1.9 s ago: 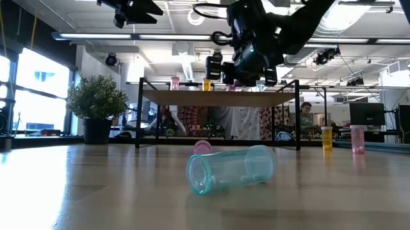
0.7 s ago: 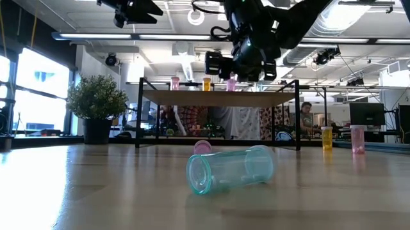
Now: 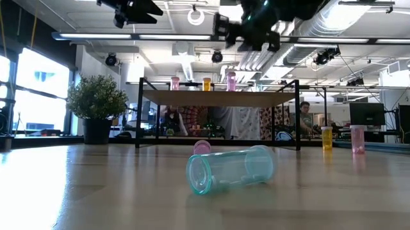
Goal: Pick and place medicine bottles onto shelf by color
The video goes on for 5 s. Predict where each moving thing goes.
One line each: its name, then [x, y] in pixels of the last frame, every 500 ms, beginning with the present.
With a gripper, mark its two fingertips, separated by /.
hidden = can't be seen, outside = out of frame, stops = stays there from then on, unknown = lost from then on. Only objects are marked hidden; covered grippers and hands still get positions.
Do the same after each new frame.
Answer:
robot's left gripper: [158, 22]/[163, 15] [156, 29]/[161, 22] [155, 30]/[161, 23] [155, 30]/[161, 23] [154, 30]/[160, 24] [154, 35]/[158, 28] [150, 38]/[149, 26] [141, 30]/[141, 9] [68, 31]/[62, 1] outside outside
robot's right gripper: [227, 46]/[237, 49] [226, 36]/[230, 43] [222, 72]/[226, 76] [226, 79]/[231, 82] [229, 81]/[234, 83] [239, 60]/[246, 65] [255, 38]/[261, 46] [261, 17]/[266, 28] outside/[292, 13] [306, 13]/[308, 24] [303, 15]/[305, 26]

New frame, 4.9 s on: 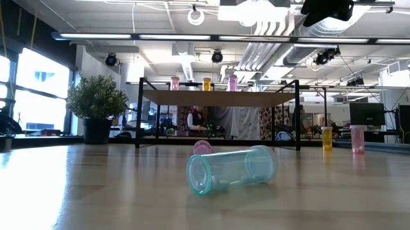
teal medicine bottle: hidden hidden hidden hidden hidden hidden hidden hidden [112, 20] [161, 26] [183, 25]
robot's left gripper: outside outside outside outside outside outside outside outside [134, 41]/[129, 29] [171, 46]/[167, 37] [193, 41]/[192, 33]
robot's right gripper: [303, 15]/[305, 26] [302, 16]/[304, 26] [302, 16]/[304, 26] [299, 15]/[301, 25] [299, 15]/[301, 25] [299, 15]/[301, 25] [290, 2]/[292, 14] outside outside outside outside/[181, 17]

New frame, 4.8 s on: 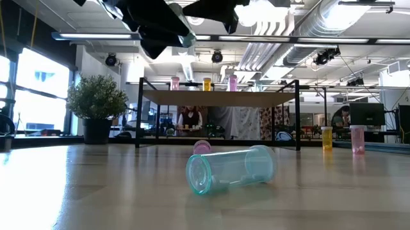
teal medicine bottle: [181, 26] [186, 25] [191, 25] [193, 26] [199, 23] [223, 11] [254, 17] [266, 46] [263, 62] [262, 74] [262, 81]
robot's left gripper: [188, 43]/[186, 35] [199, 33]/[198, 25] [201, 37]/[200, 29] [201, 38]/[200, 29] [199, 44]/[198, 24] [192, 43]/[192, 26] [191, 46]/[192, 32] [188, 54]/[190, 45] [189, 54]/[191, 46] [189, 54]/[191, 45] [192, 50]/[194, 41]
robot's right gripper: outside/[183, 12] outside/[181, 19] [180, 6]/[182, 19] [181, 10]/[182, 21] [188, 16]/[190, 26] outside/[214, 6] [256, 7]/[262, 9] [261, 38]/[266, 41] [259, 59]/[264, 61] [260, 70]/[266, 72] [257, 75]/[264, 77]

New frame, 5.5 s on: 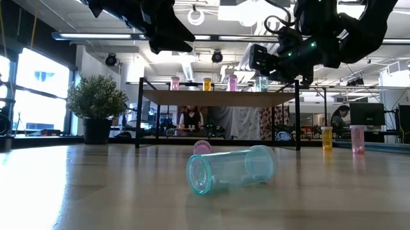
robot's left gripper: [192, 50]/[194, 41] [192, 50]/[194, 41] [187, 44]/[191, 35] [174, 49]/[181, 40] [171, 51]/[178, 44] stops
robot's right gripper: [256, 74]/[266, 77] [256, 65]/[266, 69] [257, 26]/[268, 31] [259, 29]/[264, 37] [264, 55]/[266, 62] [259, 77]/[263, 81] [261, 79]/[265, 83] [261, 79]/[265, 83] [255, 78]/[259, 83] [256, 84]/[261, 88] [256, 81]/[261, 86]

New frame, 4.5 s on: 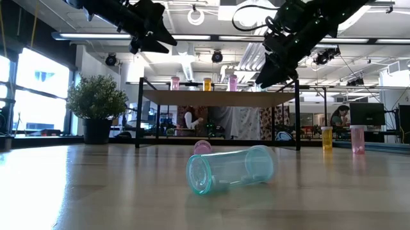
robot's left gripper: [169, 51]/[177, 45] [169, 52]/[176, 45] [173, 49]/[179, 41] [169, 56]/[171, 45] [172, 47]/[172, 33] [173, 43]/[170, 27] [172, 40]/[169, 24] [174, 38]/[172, 20] stops
robot's right gripper: [256, 84]/[261, 88] [256, 81]/[261, 86] [269, 58]/[276, 67] [310, 61]/[319, 71] [331, 71]/[346, 78] [368, 67]/[396, 76] outside outside outside outside outside

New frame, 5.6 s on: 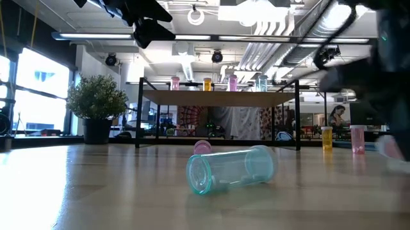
pink medicine bottle: [398, 150] [269, 88] [201, 41] [198, 35] [196, 33] [197, 36] [197, 36] [194, 44] [175, 53] [163, 46] [171, 53]
robot's left gripper: [174, 38]/[171, 22] [166, 48]/[165, 29] [164, 44]/[165, 20] [179, 33]/[177, 5] [192, 47]/[192, 21] [196, 42]/[196, 24] [196, 38]/[195, 27] [194, 43]/[194, 32] [175, 59]/[175, 52] [164, 44]/[165, 41] [172, 52]/[173, 49]
robot's right gripper: outside [265, 93]/[273, 99] [201, 46]/[204, 53] [198, 39]/[198, 46] [198, 39]/[199, 47] [199, 42]/[200, 50] [199, 42]/[200, 50] [198, 39]/[201, 55] [194, 38]/[203, 55] [203, 35]/[213, 45] [228, 30]/[238, 37]

